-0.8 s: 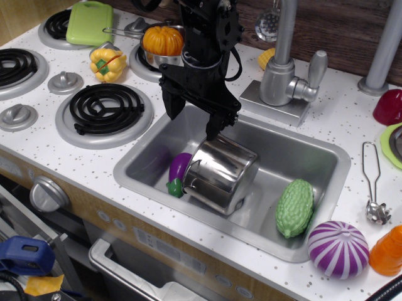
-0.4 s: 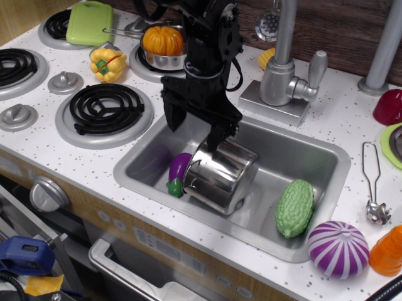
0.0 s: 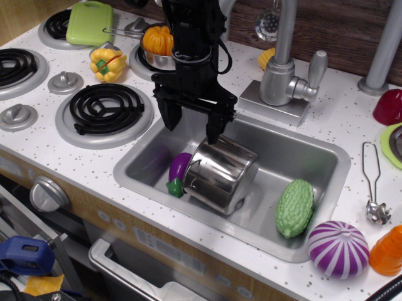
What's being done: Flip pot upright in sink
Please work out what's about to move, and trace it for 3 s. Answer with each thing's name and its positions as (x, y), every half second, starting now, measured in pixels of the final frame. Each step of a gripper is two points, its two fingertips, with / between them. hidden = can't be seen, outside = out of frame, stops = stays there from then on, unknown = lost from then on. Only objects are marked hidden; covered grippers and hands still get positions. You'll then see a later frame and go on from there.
stainless steel pot: (220, 174) (220, 174) (220, 173) (220, 173) (226, 176) (209, 167) (190, 157)
black robot gripper: (171, 130)/(212, 144) (178, 140)/(216, 146) (187, 147)/(224, 144) (197, 156)/(234, 147) (223, 160)/(246, 154) (228, 160)/(239, 158) (220, 157)/(227, 159)

